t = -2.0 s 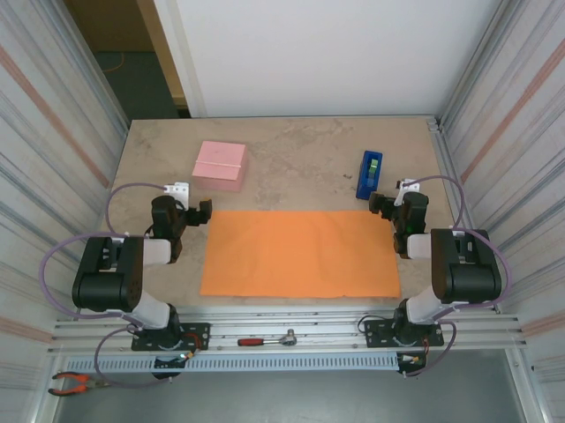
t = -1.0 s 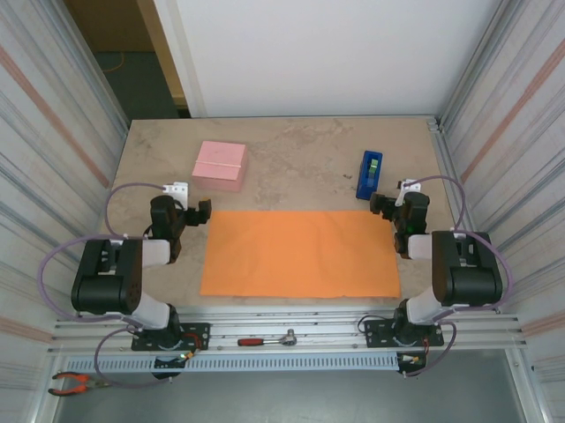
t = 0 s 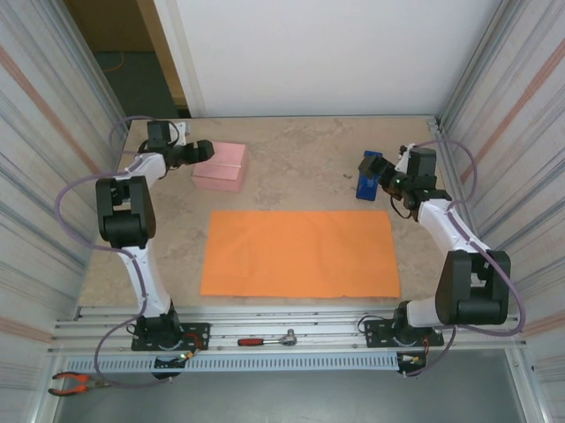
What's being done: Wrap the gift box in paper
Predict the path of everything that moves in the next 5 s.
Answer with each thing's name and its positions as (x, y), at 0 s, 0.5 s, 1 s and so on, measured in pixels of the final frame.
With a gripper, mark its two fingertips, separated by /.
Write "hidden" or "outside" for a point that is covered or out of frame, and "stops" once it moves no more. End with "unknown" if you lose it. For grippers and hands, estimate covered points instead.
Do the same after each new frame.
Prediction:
pink gift box: (220, 166) (255, 178) (259, 180) (262, 181) (268, 180) (283, 192) (292, 227) (297, 236) (296, 235) (275, 222) (260, 211)
orange wrapping paper: (300, 254) (300, 254) (300, 254) (300, 254) (300, 254) (300, 254) (300, 254) (300, 254) (298, 255) (279, 240) (266, 228)
robot's left gripper: (191, 153)/(211, 149) (234, 164)/(251, 161) (233, 165)/(251, 162) (240, 172)/(253, 170) (246, 172)/(258, 170) (261, 188)/(276, 188) (269, 233)/(286, 234) (250, 227)/(268, 223) (243, 235)/(260, 228) (220, 222)/(235, 212) (203, 209)/(219, 199)
robot's right gripper: (363, 165)/(384, 178) (322, 171)/(341, 180) (282, 182)/(300, 189) (274, 180)/(285, 187) (281, 179)/(289, 184) (298, 195)/(307, 199) (308, 230)/(318, 233) (323, 209)/(339, 219) (336, 232)/(341, 236) (316, 220)/(320, 222) (302, 201)/(309, 204)

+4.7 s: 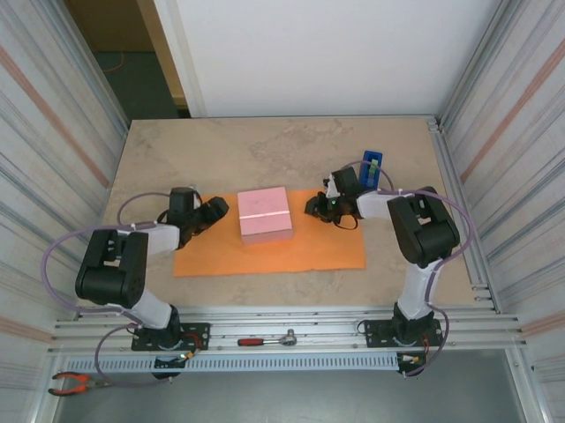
robot's left gripper: (210, 216)/(224, 205) (206, 201)/(221, 192) (225, 211)/(242, 204) (238, 217)/(252, 212) (247, 218)/(261, 214) (249, 223)/(263, 219) (248, 223)/(262, 219) (248, 227)/(262, 223) (240, 216)/(256, 212) (246, 214)/(262, 210) (240, 209)/(256, 204)
robot's right gripper: (306, 210)/(310, 213) (297, 195)/(310, 201) (278, 208)/(293, 213) (279, 209)/(286, 211) (291, 215)/(298, 217) (289, 218)/(300, 222) (290, 219)/(298, 221) (290, 219)/(302, 224) (335, 223)/(351, 232) (346, 244)/(363, 254) (339, 242)/(353, 251)

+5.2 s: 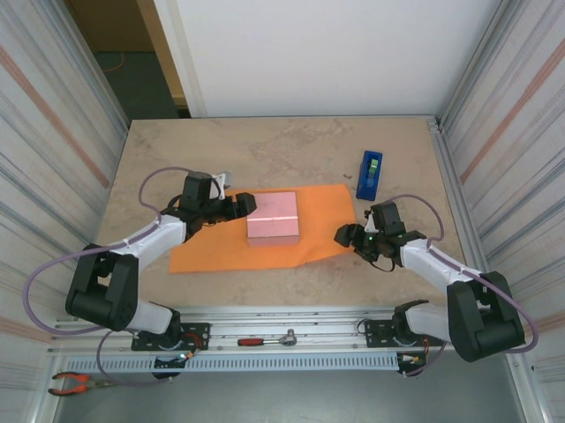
orange wrapping paper: (264, 228) (264, 228) (252, 227) (247, 226) stops
robot's left gripper: (239, 207)/(255, 203) (237, 208)/(254, 204) (246, 198)/(262, 195) (266, 195)/(282, 193) (270, 204)/(283, 202) (274, 203)/(275, 203) (263, 208)/(263, 208) (255, 210)/(255, 210) (232, 204)/(250, 198) (244, 213)/(263, 209) (245, 216)/(262, 212)
robot's right gripper: (336, 238)/(351, 247) (345, 235)/(351, 239) (308, 222)/(308, 222) (286, 230)/(287, 230) (285, 229)/(286, 229) (282, 218)/(295, 219) (282, 209)/(288, 210) (273, 219)/(278, 220) (272, 218)/(276, 219) (272, 218)/(276, 219) (281, 206)/(286, 208)

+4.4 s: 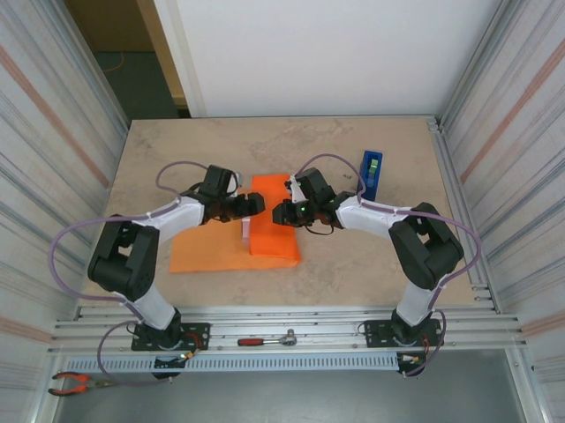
pink gift box: (267, 218) (269, 220) (270, 222) (276, 222) (282, 221) stops
orange wrapping paper: (242, 226) (243, 228) (244, 230) (250, 228) (255, 226) stops
robot's left gripper: (242, 212)/(262, 206) (246, 215)/(261, 211) (246, 219)/(260, 216) (255, 216)/(266, 214) (260, 216)/(269, 213) (260, 215)/(269, 213) (229, 209)/(243, 203) (185, 239)/(201, 227) (189, 244)/(204, 232) (210, 235)/(228, 226) (214, 221)/(230, 215)
robot's right gripper: (272, 219)/(276, 219) (278, 211)/(283, 212) (291, 208)/(296, 210) (299, 204)/(303, 206) (288, 197)/(288, 198) (283, 205)/(284, 205) stops

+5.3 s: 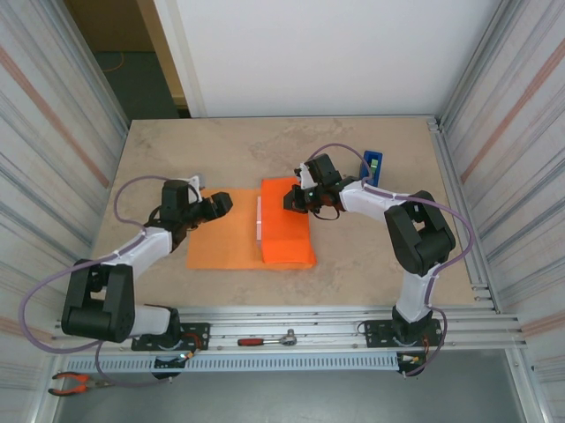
robot's left gripper: (214, 204)/(230, 199) (198, 219)/(216, 211) (191, 231)/(211, 222) (187, 234)/(206, 224) (189, 236)/(209, 225) (217, 226)/(236, 219) (221, 204)/(237, 199) (218, 197)/(234, 190) (191, 239)/(209, 223) (209, 272)/(225, 256) (211, 271)/(226, 256)

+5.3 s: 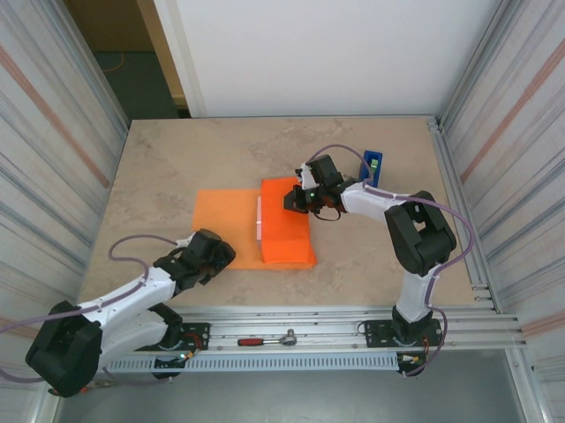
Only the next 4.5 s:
orange wrapping paper: (255, 226) (256, 225) (256, 225) (256, 225) (255, 225) (255, 224) (261, 221) (266, 219) (261, 221) (257, 222)
robot's left gripper: (213, 267)/(229, 252) (214, 245)/(233, 234) (199, 237)/(217, 225) (196, 231)/(210, 219) (195, 227)/(204, 216) (198, 224)/(203, 218) (206, 211)/(206, 211) (228, 202)/(228, 202) (213, 222)/(217, 221) (207, 231)/(211, 229)

